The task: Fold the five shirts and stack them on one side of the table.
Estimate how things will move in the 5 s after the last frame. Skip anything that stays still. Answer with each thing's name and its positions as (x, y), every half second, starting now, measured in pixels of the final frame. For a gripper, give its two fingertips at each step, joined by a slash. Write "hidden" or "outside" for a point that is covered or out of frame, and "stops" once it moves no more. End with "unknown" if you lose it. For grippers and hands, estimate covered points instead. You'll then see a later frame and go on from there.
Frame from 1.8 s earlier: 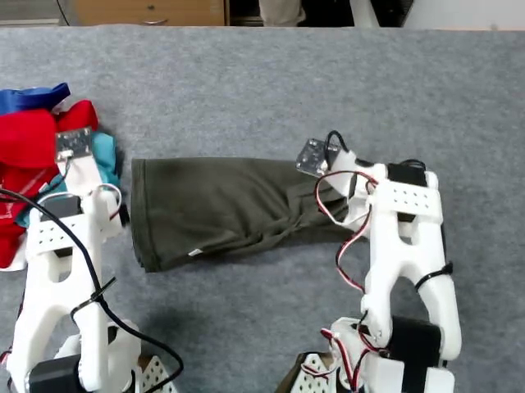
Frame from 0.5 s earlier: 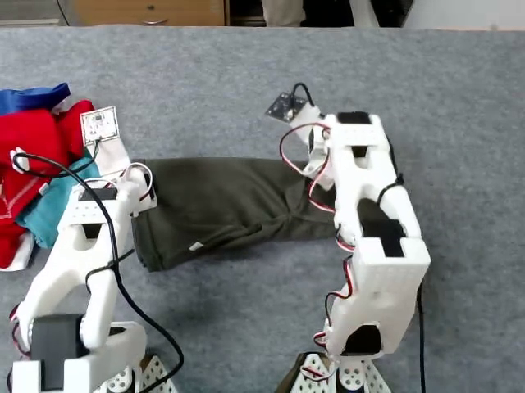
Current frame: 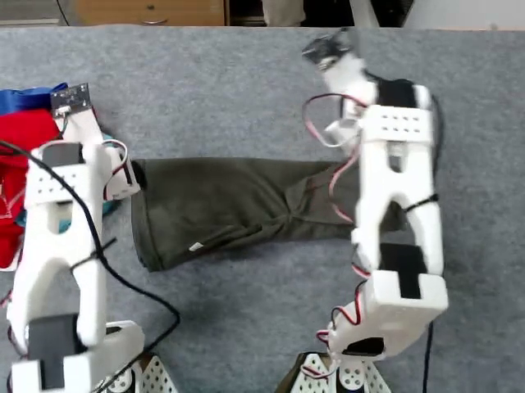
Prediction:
dark olive green shirt: (258, 205) (258, 205) (258, 205) (257, 205) (272, 204) (298, 203) (314, 203) (319, 204) stops
left gripper: (131, 189)/(145, 185) (130, 219)/(155, 214) (128, 225)/(154, 223) (134, 220)/(146, 220) (176, 213)/(183, 214) (244, 208)/(250, 209) (298, 201)/(304, 202) (332, 192)/(339, 193) (340, 189)/(350, 186) (335, 188)/(351, 181) (331, 188)/(352, 179)
right gripper: (367, 172)/(374, 168) (395, 177)/(403, 177) (395, 175)/(403, 175) (399, 174)/(407, 174) (426, 180)/(433, 182) (466, 192)/(473, 195) (482, 196)/(489, 201) (483, 198)/(490, 202) (489, 203)/(495, 207) (498, 209)/(504, 213) (505, 213)/(511, 218)

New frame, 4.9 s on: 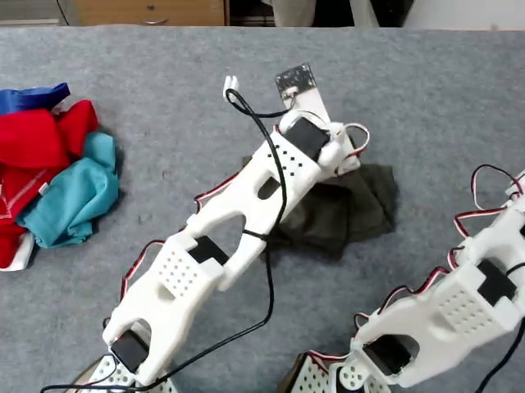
dark olive green shirt: (320, 204) (320, 204) (320, 204) (321, 203) (324, 200) (334, 198) (336, 194) (337, 192) stops
left gripper: (331, 188)/(352, 178) (334, 191)/(350, 184) (338, 195)/(349, 191) (345, 197)/(352, 194) (364, 189)/(370, 186) (381, 192)/(388, 189) (373, 178)/(393, 167) (320, 174)/(337, 165) (269, 172)/(278, 168) (263, 168)/(272, 164) (257, 164)/(265, 161)
right gripper: (504, 214)/(510, 219) (507, 213)/(512, 217) (509, 211)/(514, 216) (510, 210)/(516, 215) (510, 210)/(516, 215) (510, 210)/(516, 215) (510, 210)/(516, 215) (499, 201)/(505, 206) (481, 194)/(488, 198) (452, 202)/(459, 204) (423, 210)/(429, 210)

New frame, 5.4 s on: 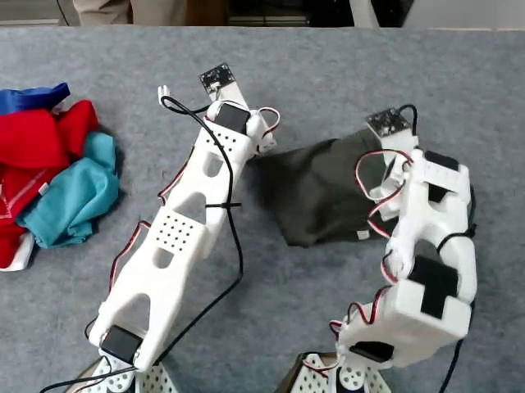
left gripper: (253, 161)/(259, 158) (253, 160)/(259, 157) (253, 160)/(259, 157) (253, 160)/(259, 157) (253, 160)/(259, 157) (255, 160)/(262, 157) (261, 158)/(268, 156) (276, 165)/(283, 164) (271, 178)/(277, 177) stops
right gripper: (399, 217)/(406, 214) (405, 219)/(411, 217) (418, 181)/(425, 179) (401, 166)/(407, 164) (411, 166)/(417, 165) (418, 169)/(425, 168) (423, 173)/(430, 174) (426, 180)/(432, 181) (425, 182)/(432, 183) (422, 187)/(429, 187) (414, 195)/(421, 194)

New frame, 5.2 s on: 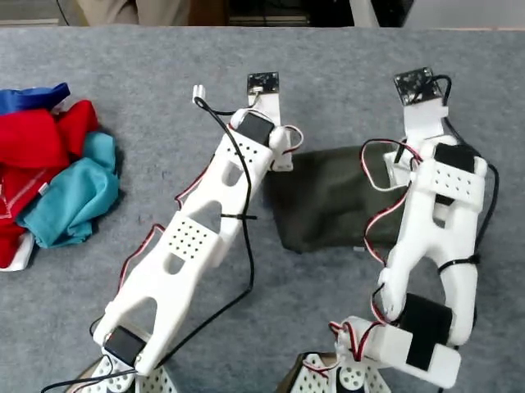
left gripper: (270, 178)/(276, 177) (284, 159)/(290, 159) (286, 224)/(293, 226) (284, 270)/(290, 273) (255, 267)/(262, 269) (278, 263)/(284, 266) (278, 258)/(285, 260) (274, 251)/(280, 254) (267, 240)/(274, 243) (253, 210)/(260, 211) (265, 184)/(272, 185)
right gripper: (411, 198)/(418, 196) (405, 213)/(412, 211) (406, 230)/(413, 229) (406, 230)/(413, 229) (406, 230)/(413, 229) (412, 224)/(419, 223) (418, 221)/(425, 221) (424, 220)/(431, 219) (429, 223)/(435, 222) (427, 242)/(433, 243) (409, 254)/(416, 255)

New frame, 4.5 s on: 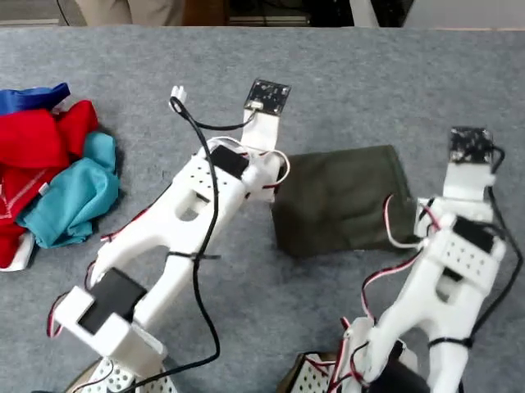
left gripper: (253, 210)/(260, 211) (265, 184)/(272, 185) (264, 171)/(271, 172) (263, 168)/(270, 168) (265, 169)/(271, 169) (266, 171)/(272, 171) (266, 174)/(272, 174) (266, 173)/(272, 173) (265, 171)/(271, 171) stops
right gripper: (427, 242)/(433, 243) (409, 254)/(416, 255) (407, 254)/(414, 255) (403, 254)/(410, 255) (399, 254)/(405, 255) stops

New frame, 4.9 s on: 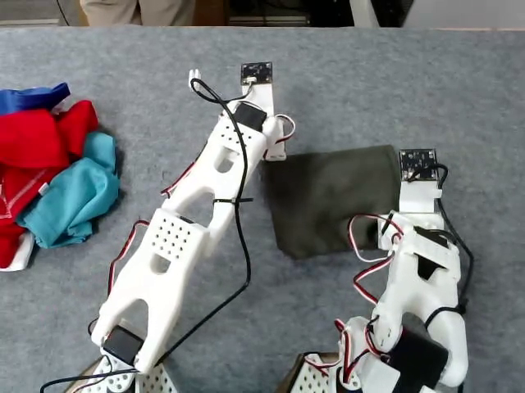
left gripper: (263, 170)/(270, 170) (263, 170)/(270, 170) (263, 170)/(270, 170) (263, 170)/(270, 170) (263, 170)/(270, 170) (263, 170)/(270, 170) (262, 168)/(269, 168) (267, 164)/(274, 164) (253, 168)/(260, 169) (252, 170)/(258, 171) (250, 173)/(257, 173)
right gripper: (397, 253)/(404, 253) (397, 253)/(404, 253) (397, 253)/(404, 253) (397, 253)/(404, 253) (397, 253)/(404, 253) (397, 253)/(404, 253) (397, 253)/(404, 253) (400, 249)/(413, 249) (391, 239)/(410, 257) (381, 235)/(402, 249) (370, 230)/(394, 241)

